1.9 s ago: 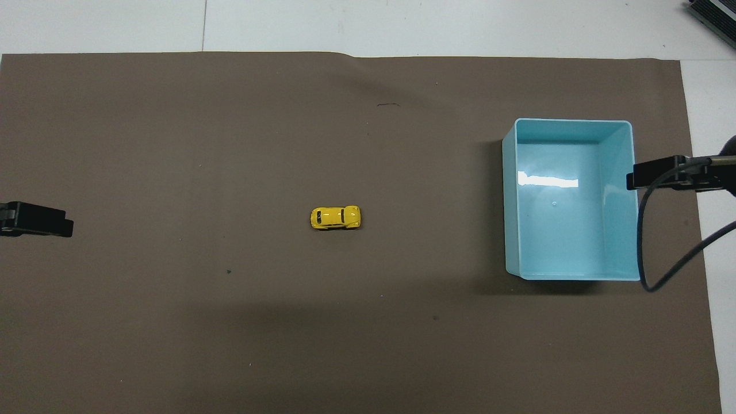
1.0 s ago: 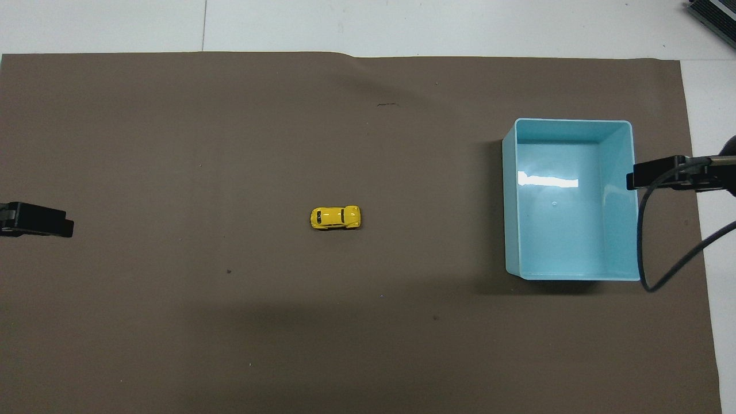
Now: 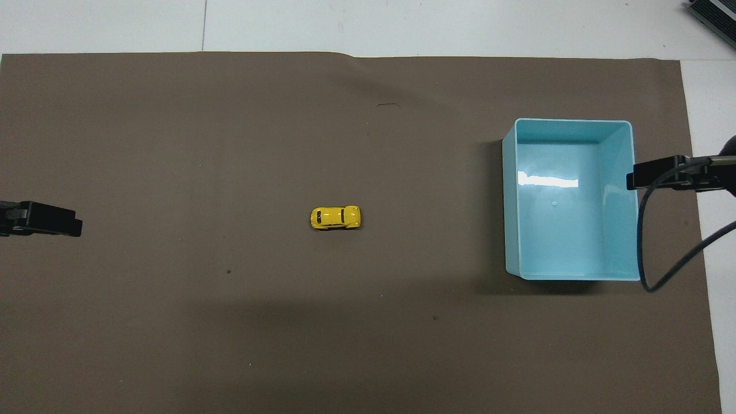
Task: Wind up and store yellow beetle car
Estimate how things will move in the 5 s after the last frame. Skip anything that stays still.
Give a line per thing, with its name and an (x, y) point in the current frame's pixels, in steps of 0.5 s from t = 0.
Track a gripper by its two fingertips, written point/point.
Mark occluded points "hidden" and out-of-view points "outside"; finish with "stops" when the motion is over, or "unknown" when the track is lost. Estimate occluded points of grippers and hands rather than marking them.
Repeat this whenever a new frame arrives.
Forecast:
robot's left gripper: (73, 227)/(5, 228) (80, 217)/(14, 218) (75, 207)/(10, 229) (102, 192)/(47, 230) (168, 181)/(128, 226) (217, 168)/(204, 218) (287, 178)/(289, 223) (325, 196)/(332, 236) (327, 196)/(336, 234) (329, 202)/(335, 227) (331, 205)/(334, 224)

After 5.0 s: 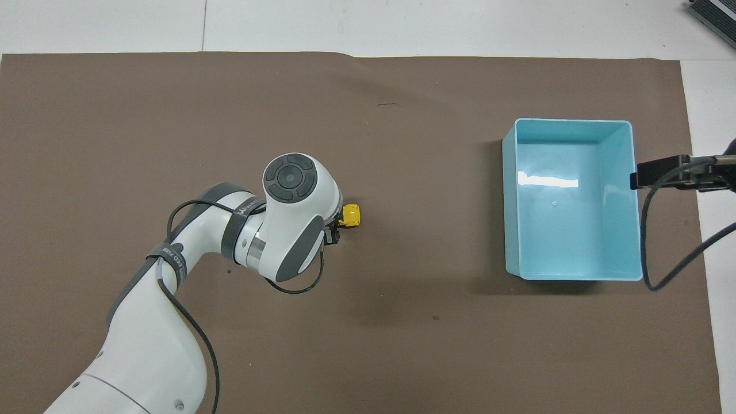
yellow beetle toy car: (335, 216) (322, 214) (306, 211) (282, 208) (277, 207) (364, 201) (472, 193) stops
robot's left gripper: (331, 205)/(334, 224) (326, 204)/(328, 223) (301, 200)/(304, 218) (276, 197)/(278, 215) (270, 194)/(273, 215) (256, 175)/(259, 217) (249, 156)/(244, 201) (225, 140)/(200, 183) (204, 164)/(158, 189) (167, 179)/(114, 186) (117, 200)/(56, 201)
robot's right gripper: (700, 184)/(636, 181) (700, 184)/(636, 181) (701, 184)/(636, 181) (701, 184)/(636, 181) (704, 184)/(639, 181) (707, 184)/(642, 180) (707, 184)/(642, 180) (704, 184)/(640, 181) (691, 184)/(629, 181) (677, 177)/(617, 190) (656, 170)/(608, 208)

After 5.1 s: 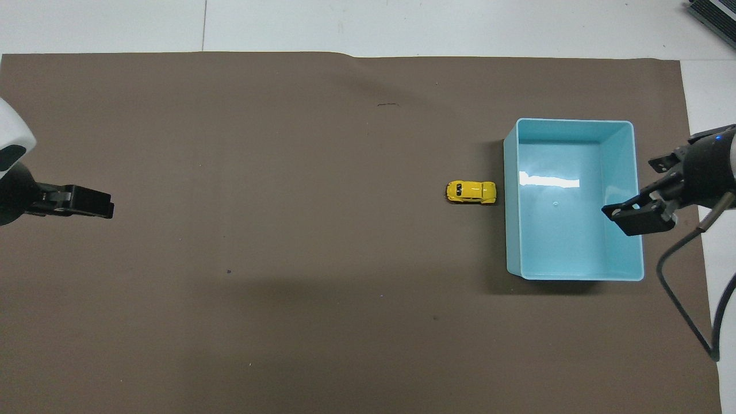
robot's left gripper: (105, 210)/(41, 208) (103, 216)/(38, 213) (100, 222)/(34, 219) (89, 222)/(24, 219) (93, 222)/(29, 219) (86, 220)/(21, 218) stops
robot's right gripper: (654, 167)/(610, 211) (612, 167)/(587, 222) (568, 168)/(560, 222) (532, 159)/(531, 211) (517, 151)/(518, 200) (498, 148)/(500, 195) (489, 157)/(493, 200) (482, 167)/(486, 208) (474, 170)/(478, 210) stops

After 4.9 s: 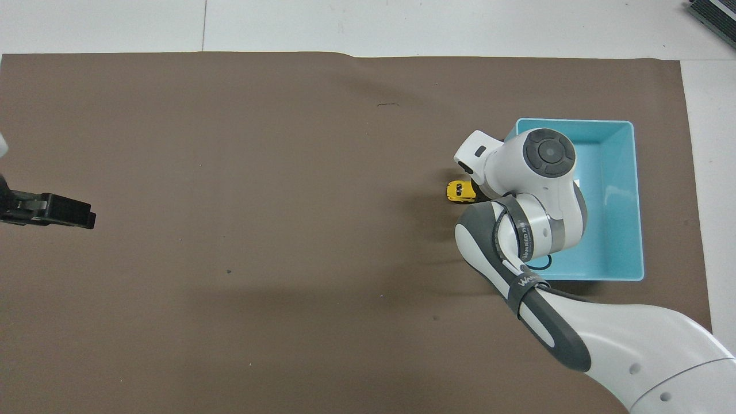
yellow beetle toy car: (471, 192) (471, 191) (470, 190) (468, 184) (467, 180) (486, 182) (534, 184) (555, 200) (572, 214) (576, 214) (566, 214)
robot's right gripper: (470, 170)/(475, 209) (470, 178)/(473, 204) (468, 180)/(470, 199) (468, 172)/(469, 191) (463, 168)/(465, 188) (483, 170)/(484, 191) (535, 171)/(538, 193) (561, 190)/(563, 211) (570, 202)/(573, 223) (573, 203)/(575, 223) (564, 203)/(566, 222)

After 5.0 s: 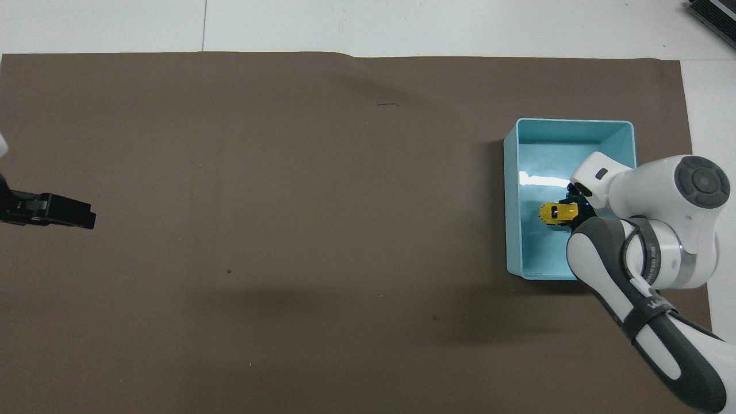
robot's right gripper: (564, 203)/(566, 222) (562, 203)/(563, 222) (560, 202)/(562, 223) (562, 193)/(565, 232) (566, 187)/(569, 227) (580, 177)/(584, 220) (589, 168)/(593, 214) (594, 159)/(595, 207) (606, 160)/(598, 212) (627, 160)/(599, 207) (648, 171)/(604, 208)

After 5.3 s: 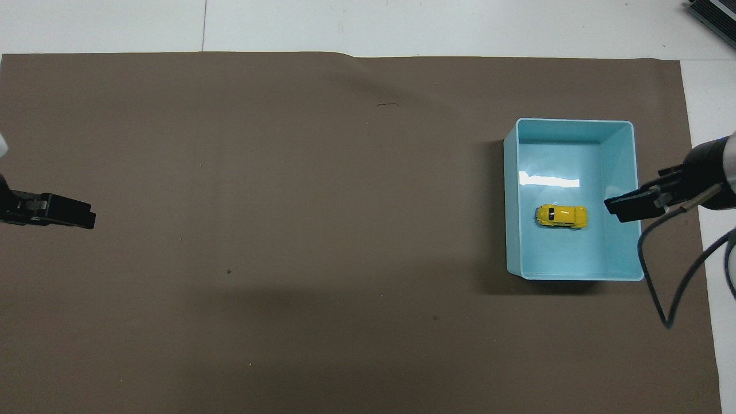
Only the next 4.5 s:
robot's right gripper: (662, 178)/(611, 205) (685, 195)/(625, 207) (727, 215)/(663, 211) (727, 217)/(659, 213) (732, 203)/(663, 198) stops

